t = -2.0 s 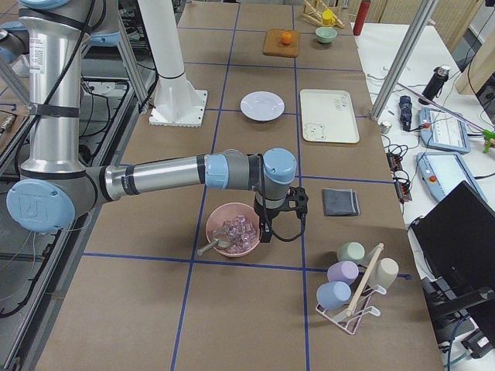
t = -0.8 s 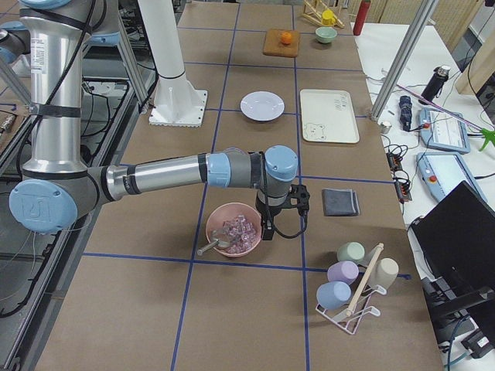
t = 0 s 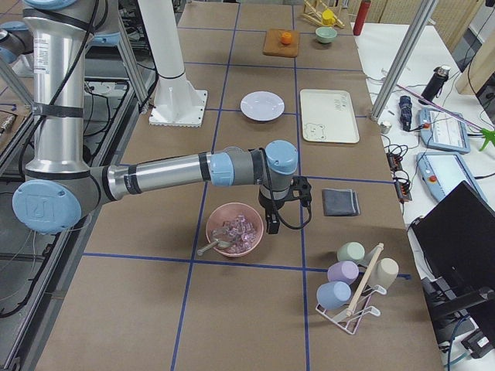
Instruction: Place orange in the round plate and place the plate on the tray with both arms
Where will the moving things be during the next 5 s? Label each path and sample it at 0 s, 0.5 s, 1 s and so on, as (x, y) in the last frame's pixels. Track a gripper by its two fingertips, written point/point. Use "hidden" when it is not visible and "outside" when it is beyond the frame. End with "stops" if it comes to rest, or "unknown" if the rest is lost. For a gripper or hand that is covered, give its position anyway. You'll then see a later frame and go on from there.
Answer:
orange: (286, 38) (286, 38) (286, 38) (286, 38) (286, 38) (286, 38) (286, 38) (287, 39) (293, 47) (286, 69) (275, 85)
robot's left gripper: outside (283, 1)/(282, 7) (288, 15)/(287, 22) (289, 27)/(287, 33) (288, 33)/(286, 40) (288, 35)/(286, 42) (288, 37)/(286, 44) (289, 39)/(288, 45) (294, 49)/(295, 53) (286, 71)/(291, 76) (269, 90)/(273, 96)
robot's right gripper: (265, 206)/(269, 231) (264, 204)/(270, 227) (263, 200)/(269, 222) (263, 196)/(270, 218) (262, 195)/(269, 217) (264, 191)/(271, 213) (264, 189)/(272, 211) (266, 187)/(273, 209) (269, 181)/(275, 203) (267, 163)/(273, 183) (261, 141)/(263, 161)

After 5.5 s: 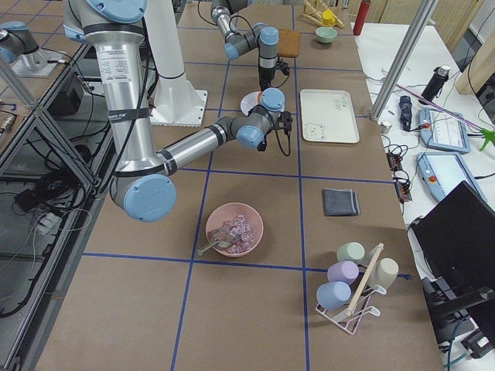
robot's left gripper: (263, 100)/(267, 107) (264, 102)/(267, 109) (263, 103)/(266, 111) (263, 100)/(267, 110) (264, 93)/(268, 101) (269, 83)/(272, 91) (271, 76)/(274, 83) stops
robot's right gripper: (258, 125)/(259, 144) (260, 114)/(260, 132) (259, 115)/(259, 134) (262, 113)/(259, 131) (261, 108)/(255, 125) (257, 105)/(250, 122) (257, 107)/(251, 123) (253, 105)/(248, 121) (254, 106)/(250, 121) (256, 108)/(252, 123) (258, 108)/(255, 122)

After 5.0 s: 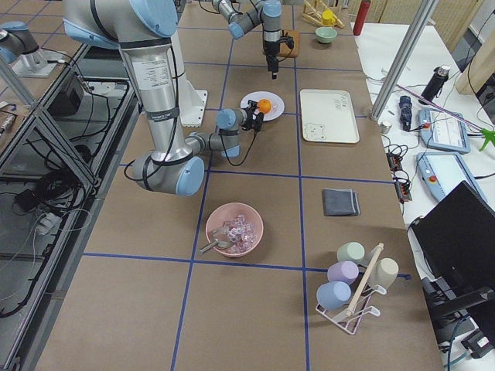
orange: (264, 106) (267, 102) (270, 98) (279, 96) (311, 101) (329, 106) (334, 109) stops
round white plate: (262, 106) (265, 102) (268, 98) (276, 96) (307, 101) (324, 106) (329, 109) stops
robot's left gripper: (271, 73)/(274, 80) (270, 73)/(274, 81) (271, 71)/(275, 78) (271, 70)/(275, 77) (271, 69)/(275, 76) (270, 69)/(274, 76) (270, 70)/(273, 77) (271, 68)/(274, 75) (273, 58)/(274, 65) (277, 39)/(276, 47) (281, 17)/(277, 26)
robot's right gripper: (258, 108)/(255, 121) (260, 107)/(258, 115) (261, 106)/(261, 106) (270, 101)/(270, 101) (297, 104)/(296, 105) (315, 109)/(315, 110) (317, 106)/(314, 110) (309, 103)/(299, 117) (310, 119)/(301, 137) (318, 148)/(314, 170) (317, 175)/(320, 200)

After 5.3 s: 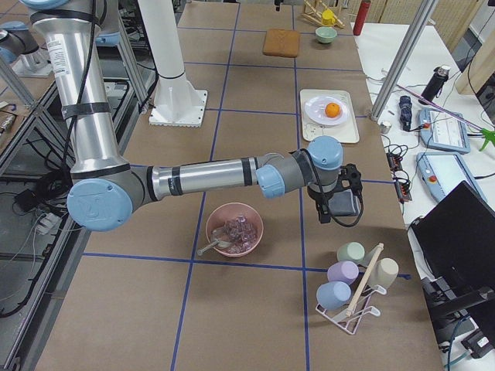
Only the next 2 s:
robot's left gripper: (282, 5)/(279, 13) outside/(280, 2) outside stops
robot's right gripper: (316, 193)/(322, 218) (314, 199)/(323, 223) (302, 205)/(311, 229) (292, 206)/(300, 231) (289, 205)/(297, 230)

